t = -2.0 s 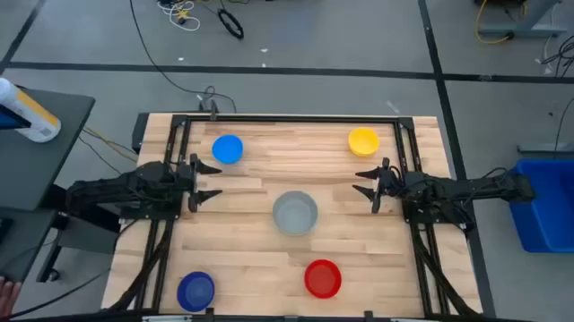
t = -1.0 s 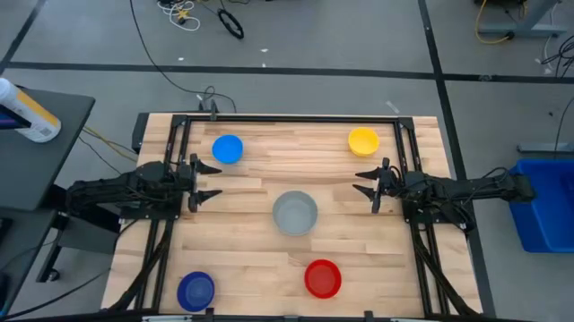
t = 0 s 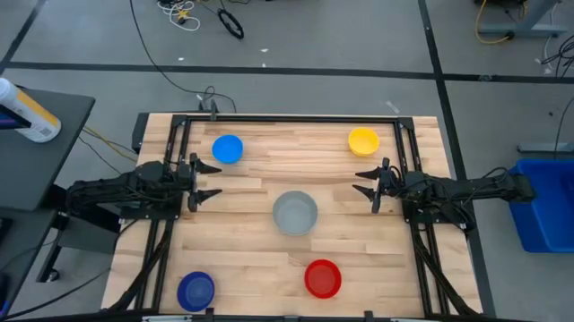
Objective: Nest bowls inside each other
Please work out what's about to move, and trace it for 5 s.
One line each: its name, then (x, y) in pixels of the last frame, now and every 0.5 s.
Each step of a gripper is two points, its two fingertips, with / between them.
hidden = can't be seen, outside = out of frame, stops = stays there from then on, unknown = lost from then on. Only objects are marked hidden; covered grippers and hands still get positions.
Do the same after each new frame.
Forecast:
yellow bowl: (363, 141) (363, 141) (363, 141) (363, 141) (363, 141) (363, 141) (363, 141) (357, 145) (340, 152) (323, 160) (309, 182)
robot's left gripper: (222, 171)/(222, 190) (220, 164)/(222, 184) (220, 163)/(222, 182) (217, 157)/(222, 174) stops
robot's right gripper: (353, 185)/(355, 175) (358, 167)/(364, 159) (356, 170)/(362, 160) (354, 189)/(354, 178) (353, 187)/(353, 178) (350, 169)/(355, 162) (354, 152)/(360, 146) (351, 155)/(357, 150) (350, 158)/(351, 158) (326, 169)/(326, 169) (304, 204)/(304, 204)

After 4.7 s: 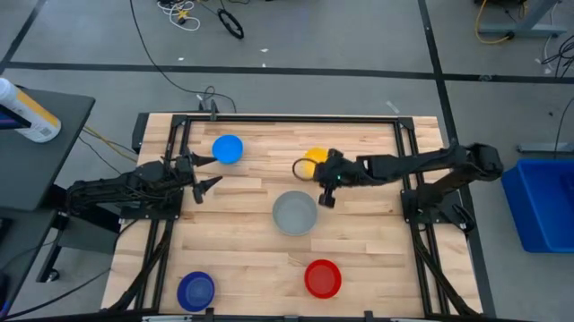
yellow bowl: (317, 164) (303, 195) (296, 212) stops
robot's left gripper: (217, 159)/(223, 176) (217, 158)/(223, 175) (217, 158)/(223, 175) (216, 155)/(224, 171) (223, 152)/(233, 165) (229, 146)/(241, 157) (233, 151)/(245, 161) (235, 152)/(243, 159) (232, 158)/(239, 164) (235, 160)/(235, 160) (240, 159)/(240, 159)
robot's right gripper: (313, 180)/(313, 180) (299, 216)/(299, 216) (297, 228)/(296, 225) (291, 230)/(291, 218) (301, 199)/(302, 185) (321, 201)/(322, 187) (325, 204)/(326, 190) (325, 203)/(326, 190) (328, 202)/(329, 189) (329, 209)/(328, 196) (342, 197)/(340, 188)

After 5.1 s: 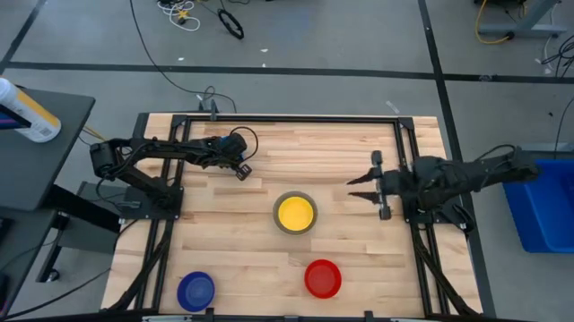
light blue bowl: (229, 149) (231, 149) (238, 149) (264, 167) (283, 191) (293, 206) (291, 208) (294, 211) (296, 214) stops
robot's left gripper: (241, 159)/(241, 159) (242, 159)/(242, 159) (247, 159)/(247, 159) (272, 180)/(272, 180) (289, 217)/(289, 217) (296, 224)/(296, 224) (292, 222)/(292, 223) (294, 226)/(294, 229) (294, 220)/(293, 235) (292, 205)/(290, 224) (268, 182)/(271, 200)
robot's right gripper: (348, 193)/(346, 184) (352, 187)/(353, 180) (355, 172)/(359, 166) (355, 174)/(359, 167) (355, 175)/(358, 168) (353, 178)/(356, 172) (353, 178)/(356, 172) (353, 178)/(356, 172) (353, 180)/(356, 173) (350, 190)/(352, 183) (351, 219)/(348, 213)

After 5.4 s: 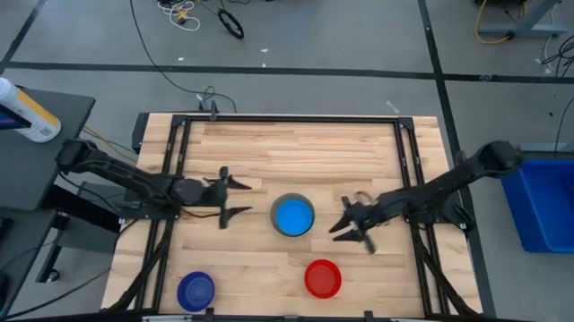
light blue bowl: (293, 216) (293, 216) (293, 216) (293, 216) (293, 216) (292, 205) (292, 200) (292, 198) hidden hidden hidden
red bowl: (323, 278) (323, 278) (325, 279) (328, 281) (317, 282) (291, 239) (288, 207) (293, 194) (299, 198) (305, 203) (308, 203)
gray bowl: (292, 215) (292, 215) (292, 215) (292, 215) (292, 215) (291, 202) (291, 196) (291, 194) (295, 198) (302, 202) (305, 204)
robot's left gripper: (251, 190)/(251, 208) (239, 200)/(236, 218) stops
robot's right gripper: (334, 239)/(330, 232) (325, 262)/(322, 252) (330, 267)/(329, 255) (330, 267)/(330, 263) (318, 265)/(318, 265) (293, 220)/(293, 220) (294, 191)/(294, 191) (300, 174)/(300, 174) (307, 185)/(307, 185) (314, 190)/(314, 190) (313, 190)/(314, 186)

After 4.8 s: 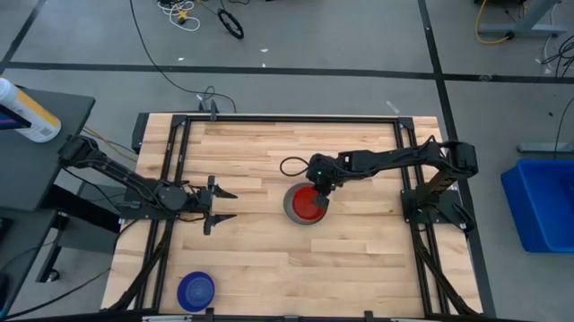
robot's left gripper: (238, 197)/(237, 215) (238, 197)/(237, 215) (237, 198)/(236, 216) (237, 198)/(237, 215) (237, 198)/(237, 215) (237, 198)/(237, 215) (237, 198)/(237, 215) (238, 199)/(237, 216) (238, 202)/(236, 218) (237, 207)/(235, 222) (221, 227)/(220, 240)
robot's right gripper: (315, 189)/(315, 188) (311, 192)/(314, 183) (308, 190)/(308, 174) (341, 208)/(339, 197) (353, 231)/(348, 221) (358, 221)/(354, 210) (364, 208)/(363, 198) (363, 213)/(361, 202) (362, 214)/(359, 204) (362, 214)/(359, 204) (364, 220)/(360, 210)

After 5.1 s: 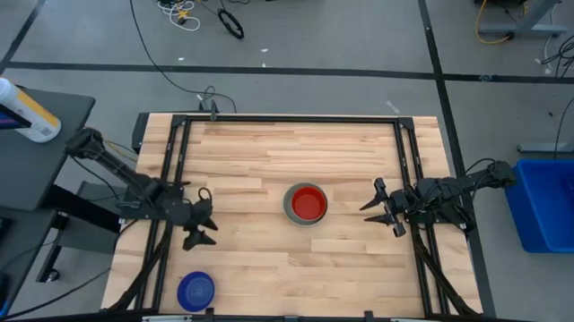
dark blue bowl: (196, 292) (196, 292) (196, 292) (209, 291) (249, 259) (288, 217) (304, 200) (306, 199) (302, 200) (304, 199) (306, 196)
robot's left gripper: (217, 230)/(216, 244) (201, 263)/(200, 278) (204, 273)/(205, 289) (211, 275)/(211, 276) (251, 245)/(251, 246) (288, 189)/(288, 190) (313, 186)/(313, 186) (305, 185)/(305, 185) (301, 188)/(301, 188) (303, 184)/(304, 192) (307, 179)/(309, 195)

